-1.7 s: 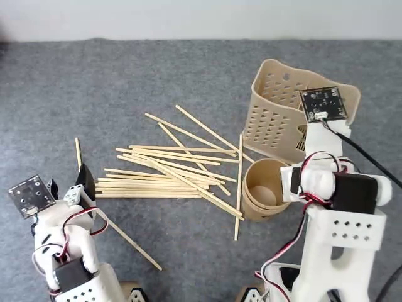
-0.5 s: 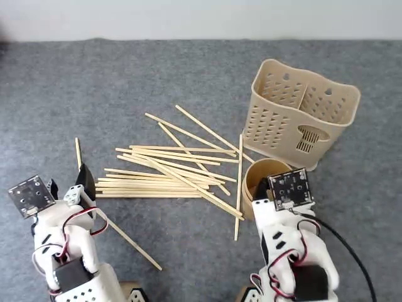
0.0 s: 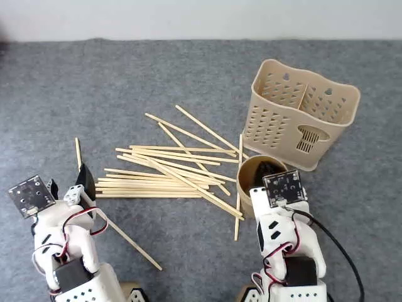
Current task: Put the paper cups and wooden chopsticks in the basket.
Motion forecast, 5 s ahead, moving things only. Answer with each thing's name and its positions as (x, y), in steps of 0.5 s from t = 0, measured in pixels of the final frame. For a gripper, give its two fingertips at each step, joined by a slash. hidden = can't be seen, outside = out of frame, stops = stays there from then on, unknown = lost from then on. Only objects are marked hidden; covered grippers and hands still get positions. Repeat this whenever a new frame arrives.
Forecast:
stack of brown paper cups: (262, 187) (267, 187) (268, 187) (268, 187) (267, 187) (262, 183) (266, 163) (291, 127) (316, 105) (336, 95) (336, 99)
right gripper: (263, 162)/(271, 162) (274, 174)/(291, 175) (276, 182)/(290, 184) (282, 179)/(304, 179) (280, 177)/(299, 178) (280, 177)/(291, 178) (287, 166)/(294, 168) (312, 132)/(319, 134) (337, 109)/(344, 112) (357, 103)/(364, 107) (357, 101)/(367, 107)

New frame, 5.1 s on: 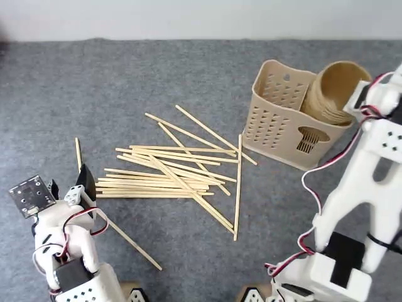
wooden chopstick: (194, 197) (194, 197) (194, 197) (194, 197) (194, 197) (194, 197) (190, 193) (190, 193) (189, 195) (184, 197) (183, 199)
wooden chopstick: (191, 191) (191, 191) (191, 191) (191, 191) (191, 191) (191, 191) (187, 187) (187, 187) (185, 190) (181, 192) (179, 193)
wooden chopstick: (142, 186) (142, 186) (142, 186) (142, 186) (142, 186) (142, 186) (142, 187) (142, 187) (141, 189) (139, 198) (138, 204)
left gripper: (52, 179)/(83, 163) (52, 179)/(83, 163) (46, 182)/(76, 165) (39, 186)/(69, 168) (40, 186)/(70, 168) (44, 183)/(75, 166) stops
right gripper: (356, 101)/(367, 107) (333, 105)/(356, 110) (271, 128)/(299, 124) (201, 156)/(225, 143) (168, 169)/(188, 154) (153, 177)/(171, 160) (152, 177)/(168, 162) (159, 176)/(175, 160) (154, 185)/(170, 168) (151, 192)/(168, 175) (151, 196)/(166, 179)

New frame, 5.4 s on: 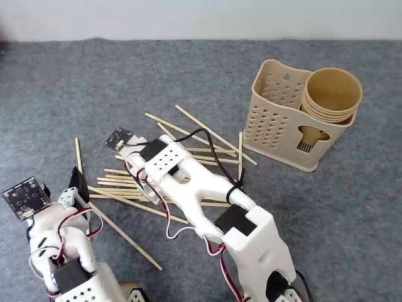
wooden chopstick: (151, 192) (149, 197) (150, 195) (150, 194) (151, 193) (155, 160) (153, 121) (182, 80) (252, 50) (280, 59) (274, 89)
wooden chopstick: (153, 188) (148, 194) (150, 191) (150, 192) (151, 191) (156, 158) (154, 120) (183, 80) (253, 50) (283, 56) (279, 82)
wooden chopstick: (182, 199) (183, 221) (183, 221) (184, 222) (186, 223) (191, 228) (193, 231) stops
wooden chopstick: (178, 194) (176, 204) (176, 204) (176, 204) (177, 205) (183, 207) (185, 207) (182, 207) stops
right gripper: (150, 195)/(164, 180) (149, 201)/(158, 189) (148, 198)/(154, 189) (151, 196)/(154, 190) (153, 195)/(156, 190) (161, 167)/(165, 163) (160, 134)/(164, 131) (182, 87)/(190, 84) (247, 46)/(257, 45) (278, 45)/(292, 45) (276, 62)/(298, 62)

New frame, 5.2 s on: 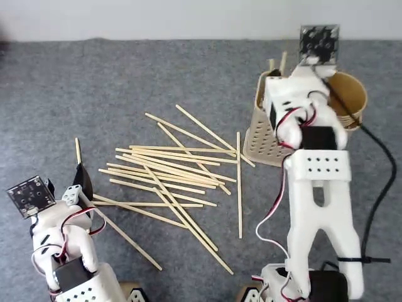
wooden chopstick: (277, 93) (268, 96) stops
wooden chopstick: (168, 157) (168, 157) (168, 157) (168, 159) (167, 164) (166, 168) (166, 159) (169, 138) (170, 119) (173, 110) (195, 104)
wooden chopstick: (166, 172) (166, 172) (166, 172) (167, 172) (167, 174) (168, 174) (171, 166) (177, 149) (183, 136) (190, 136) (209, 131)
wooden chopstick: (184, 167) (184, 167) (184, 167) (184, 168) (183, 168) (182, 169) (185, 163) (191, 151) (195, 142) (200, 141) (213, 138)
wooden chopstick: (174, 169) (174, 169) (174, 169) (174, 169) (173, 172) (173, 173) (175, 167) (179, 162) stops
right gripper: (275, 69)/(300, 69) (223, 117)/(253, 108) (176, 152)/(199, 138) (161, 170)/(181, 155) (161, 175)/(178, 160) (164, 177)/(175, 165) (170, 168)/(176, 162) (174, 149)/(180, 144) (178, 135)/(185, 130) (186, 135)/(195, 130) (205, 128)/(216, 123)

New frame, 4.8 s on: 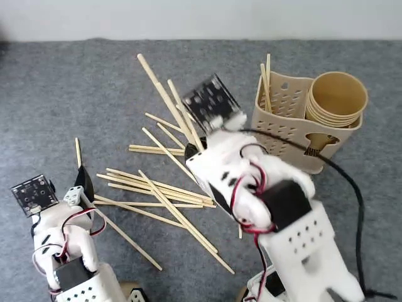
stack of brown paper cups: (335, 108) (335, 108) (335, 108) (335, 108) (335, 108) (335, 108) (332, 108) (327, 108) (323, 109) stops
beige plastic basket: (301, 122) (301, 122) (301, 122) (301, 122) (301, 122) (301, 122) (299, 122) (295, 121) (292, 120) stops
wooden chopstick: (268, 103) (268, 103) (268, 103) (268, 103) (268, 103) (268, 103) (267, 102) (264, 100) (262, 97) stops
wooden chopstick: (177, 115) (223, 87) (269, 58) (294, 42) (283, 61) (271, 87) (266, 96) (265, 94) stops
wooden chopstick: (193, 143) (232, 111) (271, 79) (291, 61) (286, 72) (276, 90) (269, 97) (267, 95) (265, 93) stops
wooden chopstick: (200, 146) (234, 125) (267, 104) (276, 126) (264, 159) (264, 158) (265, 158) (265, 158) (265, 157) (244, 160) (217, 163)
right gripper: (190, 144)/(201, 138) (227, 103)/(239, 100) (265, 62)/(277, 62) (286, 45)/(297, 46) (285, 60)/(302, 59) (280, 70)/(310, 67) (275, 85)/(304, 83) (274, 107)/(293, 106) (272, 128)/(282, 128) (251, 133)/(261, 132) (224, 133)/(236, 131)

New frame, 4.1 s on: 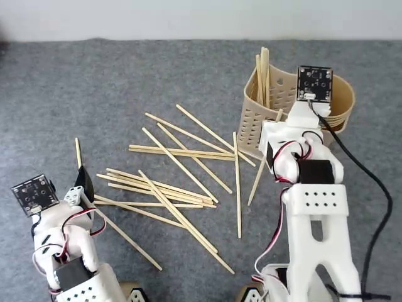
wooden chopstick: (265, 157) (238, 161) (211, 164) (188, 168) (183, 170) (181, 170) (173, 165) (173, 145) (193, 96) (251, 47) (274, 52)
wooden chopstick: (180, 165) (180, 165) (179, 166) (179, 167) (178, 168) (177, 168) (173, 169) (176, 166) (189, 164) (177, 173) (177, 173)
right gripper: (272, 132)/(280, 133) (245, 133)/(256, 132) (219, 133)/(231, 131) (195, 141)/(212, 134) (179, 161)/(201, 147) (164, 169)/(182, 155) (166, 167)/(174, 160) (170, 147)/(176, 143) (187, 93)/(197, 90) (244, 35)/(254, 34) (263, 51)/(272, 50)

